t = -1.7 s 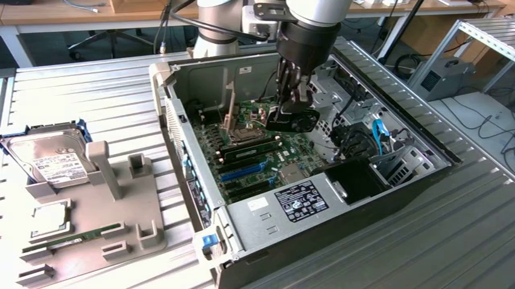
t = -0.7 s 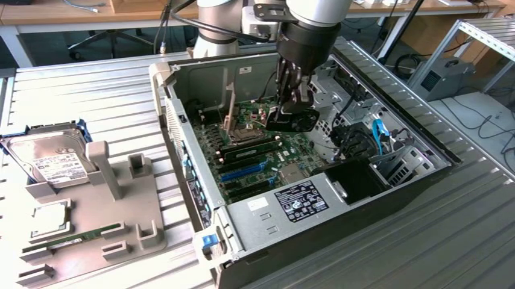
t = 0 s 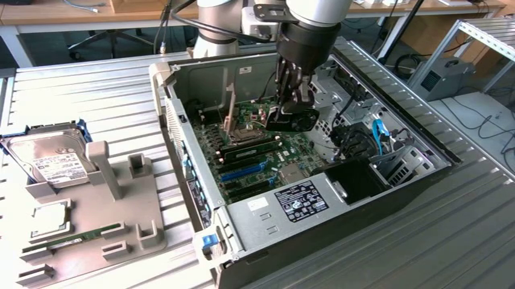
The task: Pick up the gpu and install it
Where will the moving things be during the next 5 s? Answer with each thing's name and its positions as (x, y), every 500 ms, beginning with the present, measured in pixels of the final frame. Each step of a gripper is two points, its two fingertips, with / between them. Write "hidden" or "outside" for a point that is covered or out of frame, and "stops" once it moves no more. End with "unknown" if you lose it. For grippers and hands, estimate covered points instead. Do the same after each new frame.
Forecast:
graphics card with black fan: (276, 117) (276, 117) (275, 117) (275, 117) (275, 117) (276, 122) (278, 131) stops
gripper: (280, 112)/(282, 118) (280, 112)/(282, 118) (280, 112)/(282, 118) (280, 112)/(282, 118) (280, 112)/(282, 118) (279, 112)/(283, 119) (283, 123)/(288, 130) stops

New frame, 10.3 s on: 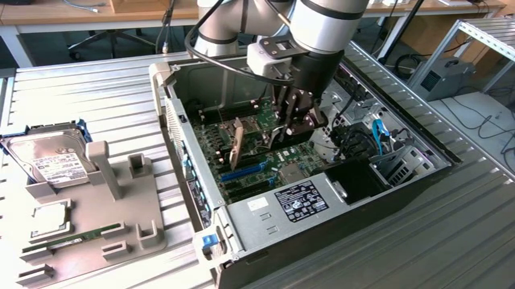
graphics card with black fan: (276, 139) (276, 140) (275, 142) (275, 142) (275, 143) (275, 144) (275, 144) (275, 144) (274, 146) stops

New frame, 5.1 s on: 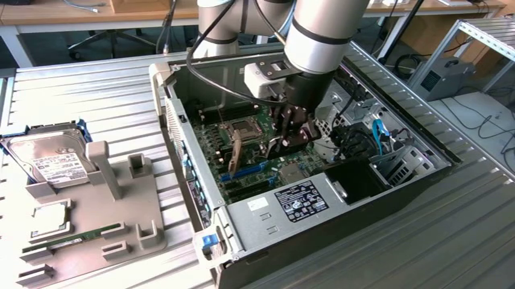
graphics card with black fan: (272, 149) (272, 150) (271, 151) (270, 152) (269, 152) (268, 152) (265, 153) (260, 155) (254, 157) (249, 159) (244, 161)
gripper: (278, 141)/(282, 148) (277, 143)/(281, 149) (277, 143)/(281, 150) (277, 143)/(281, 150) (276, 144)/(280, 150) (274, 143)/(278, 149) (273, 142)/(277, 148) (272, 142)/(276, 148) (252, 149)/(256, 156) (247, 156)/(251, 163) (247, 155)/(250, 162)

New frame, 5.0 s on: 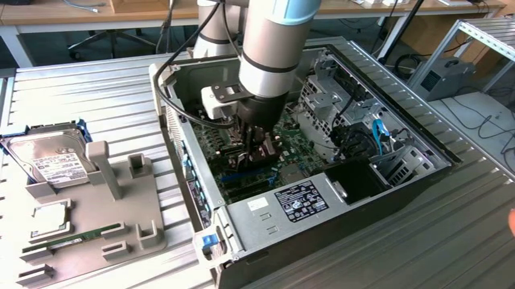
gripper: (247, 155)/(250, 162) (244, 156)/(247, 162) (243, 156)/(246, 163) (243, 156)/(246, 163) (243, 157)/(246, 164) (243, 158)/(246, 164) (243, 158)/(246, 165) (243, 158)/(246, 165) (241, 156)/(247, 168) (242, 153)/(248, 165) (243, 145)/(249, 157)

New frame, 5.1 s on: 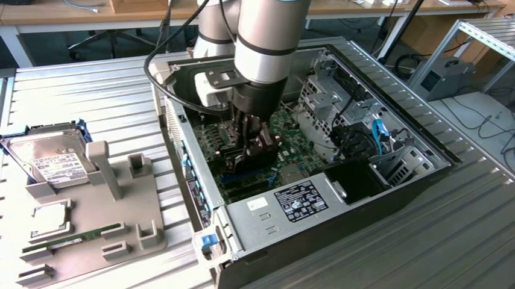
gripper: (243, 145)/(249, 157) (249, 147)/(252, 153) (260, 147)/(260, 147) (260, 147)/(260, 147) (256, 148)/(257, 148) (250, 151)/(250, 151) (245, 152)/(246, 152) (242, 153)/(242, 153) (240, 154)/(240, 154) stops

